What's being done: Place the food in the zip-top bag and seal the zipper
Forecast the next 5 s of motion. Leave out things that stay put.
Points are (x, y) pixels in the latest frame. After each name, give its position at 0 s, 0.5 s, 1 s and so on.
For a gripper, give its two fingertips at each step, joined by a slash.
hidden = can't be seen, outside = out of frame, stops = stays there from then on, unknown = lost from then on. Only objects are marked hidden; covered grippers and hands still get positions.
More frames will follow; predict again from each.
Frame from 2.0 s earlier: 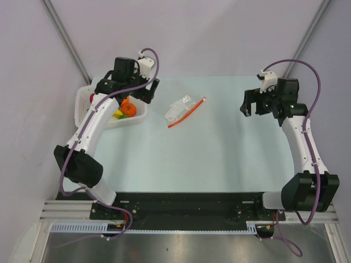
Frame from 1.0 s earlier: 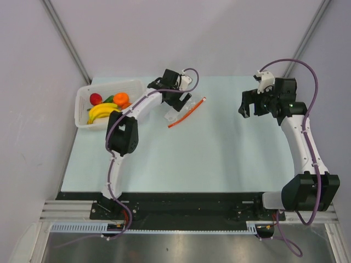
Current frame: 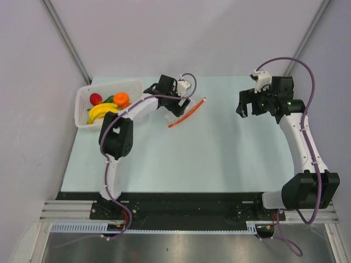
clear zip-top bag with orange zipper: (177, 103) (177, 103) (177, 103) (186, 97) (203, 91) (208, 104) (204, 103) (205, 103) (200, 102) stops
robot's left gripper: (172, 103)/(183, 114) (180, 108)/(187, 121) (181, 115)/(181, 115) (189, 92)/(189, 92) (201, 87)/(201, 87) (201, 99)/(201, 99) (199, 99)/(199, 99) (199, 98)/(199, 98) (191, 98)/(191, 98) (174, 111)/(183, 111) (122, 93)/(135, 92)
robot's right gripper: (237, 111)/(254, 105) (236, 111)/(253, 106) (236, 113)/(253, 108) (233, 103)/(249, 104) (217, 85)/(228, 88) (215, 88)/(220, 89) (207, 88)/(218, 92) (205, 88)/(215, 91) (211, 94)/(211, 94) (212, 99)/(212, 99) (208, 100)/(208, 100)

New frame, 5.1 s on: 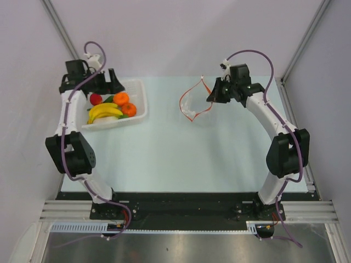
clear zip-top bag with orange zipper: (198, 104) (198, 102) (199, 101) (195, 102) (192, 102) (188, 102) (186, 104) (184, 107) (184, 110) stops
yellow banana bunch: (104, 112) (104, 112) (104, 111) (128, 97) (152, 82) (166, 77) (168, 84) (173, 100) (177, 108) (180, 114) (182, 117)
round red fruit: (95, 99) (95, 99) hidden hidden (93, 115) stops
robot's left gripper: (110, 89)/(125, 89) (87, 112)/(103, 116) (88, 115)/(102, 119) (94, 114)/(102, 116) (111, 83)/(120, 88) (151, 68)/(156, 77) (160, 75)/(160, 83) (170, 89)/(167, 95) (165, 71)/(166, 88) (134, 64)/(150, 80) (111, 97)/(127, 98)
robot's right gripper: (207, 100)/(207, 100) (206, 99)/(206, 99) (206, 97)/(206, 97) (206, 98)/(206, 98) (202, 98)/(202, 98) (197, 95)/(197, 95) (194, 97)/(194, 97) (188, 99)/(188, 99) (192, 99)/(192, 99) stops

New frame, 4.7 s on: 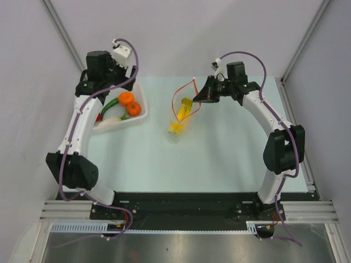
small orange pumpkin: (133, 108) (133, 108) (133, 108) (132, 106) (133, 109) (132, 110) (132, 111) (130, 96) (128, 82) (129, 89) (130, 97)
white radish with green leaves: (113, 121) (113, 121) (113, 120) (113, 120) (112, 120) (111, 120) (111, 120) (117, 110) (123, 101) (120, 105) (118, 109)
robot's left gripper: (117, 70)/(136, 80) (113, 104)/(128, 102) (124, 109)/(137, 105) (128, 108)/(137, 105) (126, 99)/(131, 97) (117, 97)/(131, 94) (124, 112)/(138, 111) (126, 111)/(139, 111) (121, 84)/(135, 86) (121, 86)/(136, 88) (123, 106)/(137, 108)

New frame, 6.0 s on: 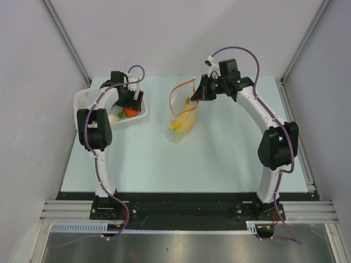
small orange pumpkin: (131, 110) (132, 110) (129, 89) (142, 84) (172, 93) (181, 111) (180, 114) stops
round orange fruit: hidden hidden (125, 98) (125, 98) hidden (125, 98) (125, 98) (125, 98) (125, 98) (127, 86) (166, 76)
white radish with green leaves: (114, 117) (114, 117) (124, 112) stops
robot's left gripper: (126, 107)/(140, 111) (129, 107)/(140, 112) (123, 88)/(136, 93) (131, 83)/(143, 88) (175, 81)/(184, 91) (168, 81)/(181, 90) (118, 83)/(133, 81) (116, 99)/(130, 93) (119, 103)/(132, 97) (119, 97)/(131, 93) (163, 69)/(176, 75)

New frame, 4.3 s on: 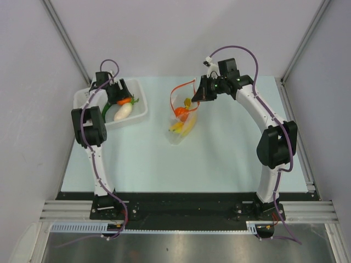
round orange fruit: (124, 99) (134, 73) (178, 89) (176, 114) (177, 124) stops
white radish with green leaves: (125, 110) (125, 110) (125, 110) hidden (125, 110) (125, 111) (148, 81) (177, 82) (178, 103) stops
robot's left gripper: (120, 102)/(131, 97) (130, 71)/(144, 71) (178, 84)/(191, 93) (161, 84)/(175, 93) (120, 101)/(134, 106) (123, 109)/(131, 112) (135, 56)/(144, 59) (182, 86)/(190, 89) (173, 89)/(189, 96) (115, 78)/(132, 83) (104, 97)/(118, 102)

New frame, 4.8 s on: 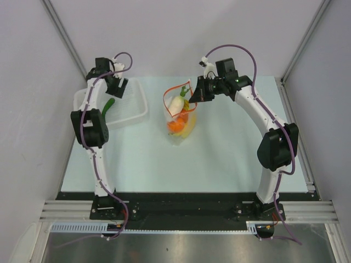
long green pepper: (108, 108) (109, 109) (113, 108) (119, 92) (167, 75) (178, 104) (178, 122) stops
round red fruit: hidden hidden hidden (95, 116) (95, 116) (95, 116) (95, 116) (95, 116) (95, 116) (94, 121) (96, 125)
robot's left gripper: (107, 91)/(121, 97) (104, 102)/(118, 107) (116, 106)/(121, 108) (120, 99)/(124, 100) (169, 60)/(173, 63) (188, 90)/(192, 94) (174, 94)/(186, 105) (108, 86)/(126, 88) (94, 110)/(110, 108) (92, 115)/(109, 114) (94, 121)/(110, 119)

